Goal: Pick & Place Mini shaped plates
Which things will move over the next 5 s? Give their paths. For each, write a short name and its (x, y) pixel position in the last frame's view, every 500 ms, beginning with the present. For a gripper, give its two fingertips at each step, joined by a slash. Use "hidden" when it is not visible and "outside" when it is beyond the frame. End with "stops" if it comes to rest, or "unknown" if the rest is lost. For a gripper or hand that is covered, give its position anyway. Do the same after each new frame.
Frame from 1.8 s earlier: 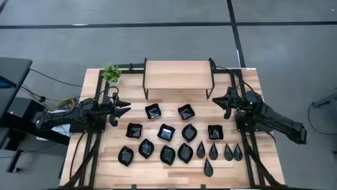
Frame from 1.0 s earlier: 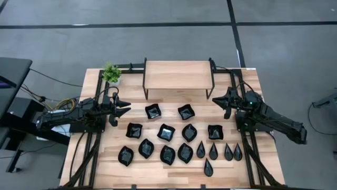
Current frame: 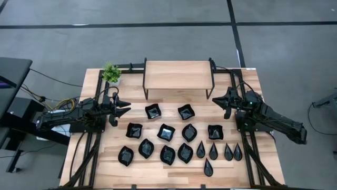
robot's right gripper: (212, 99)/(212, 98) (212, 99)/(212, 98) (212, 99)/(212, 98) (216, 93)/(216, 92) (233, 94)/(232, 94) (214, 131)/(214, 130) (223, 151)/(223, 150) (217, 156)/(219, 155) (210, 166)/(213, 163) (211, 172)/(216, 168) (209, 170)/(213, 167)

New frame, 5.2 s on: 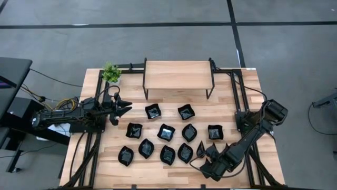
black teardrop-shaped plate: (209, 168) (209, 168) (208, 168) (208, 168) (208, 168) (208, 167) (204, 168) (200, 161) (200, 125) (199, 89) (198, 80)
robot's right gripper: (209, 170)/(213, 167) (209, 169)/(213, 167) (209, 169)/(212, 167) (208, 169)/(212, 166) (209, 168)/(212, 166) (210, 167)/(211, 166) (209, 168)/(209, 168) (198, 159)/(198, 159) (192, 113)/(192, 113) (201, 83)/(201, 83) (199, 71)/(199, 71)

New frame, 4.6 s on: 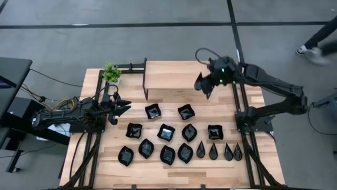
black teardrop-shaped plate: (199, 82) (197, 80) (196, 77) (196, 75) (197, 75) stops
robot's left gripper: (131, 102)/(131, 106) (132, 107)/(131, 111) (136, 110)/(136, 114) stops
robot's right gripper: (201, 78)/(201, 78) (197, 70)/(197, 70) (198, 71)/(198, 71) (197, 73)/(197, 73) (200, 71)/(200, 71) (200, 71)/(200, 71) (200, 71)/(201, 70) (203, 75)/(204, 75) (216, 114)/(216, 114) (234, 145)/(234, 145) (228, 155)/(229, 155)

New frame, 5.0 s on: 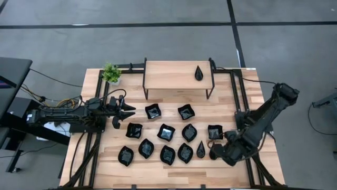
black teardrop-shaped plate: hidden hidden (229, 153) (229, 153) (228, 153) (227, 153) (224, 149) (216, 128) (208, 107) (202, 89) (201, 66)
robot's right gripper: (228, 155)/(229, 155) (228, 150)/(229, 150) (229, 149)/(232, 148) (227, 149)/(230, 149) (227, 150)/(229, 150) (228, 150)/(228, 150) (227, 153)/(227, 153) (213, 142)/(213, 142) (208, 103)/(208, 103) (204, 82)/(204, 82) (203, 61)/(203, 61)

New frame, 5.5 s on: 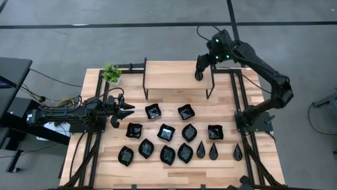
black teardrop-shaped plate: (200, 65) (199, 68) (199, 68) (199, 69) (200, 70) (199, 71) stops
robot's right gripper: (201, 59)/(201, 59) (200, 66)/(200, 66) (202, 67)/(202, 67) (200, 67)/(200, 67) (201, 66)/(201, 66) (201, 66)/(201, 66) (201, 66)/(201, 66) (200, 66)/(200, 66) (199, 69)/(199, 69) stops

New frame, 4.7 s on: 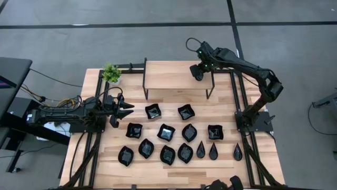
robot's right gripper: (200, 69)/(200, 69) (200, 71)/(202, 70) (215, 91)/(218, 90) (228, 129)/(230, 128) (223, 151)/(225, 150) (220, 154)/(222, 153) (220, 153)/(223, 152) (218, 154)/(222, 153) (218, 153)/(222, 152) (216, 152)/(220, 150) (215, 151)/(218, 149)

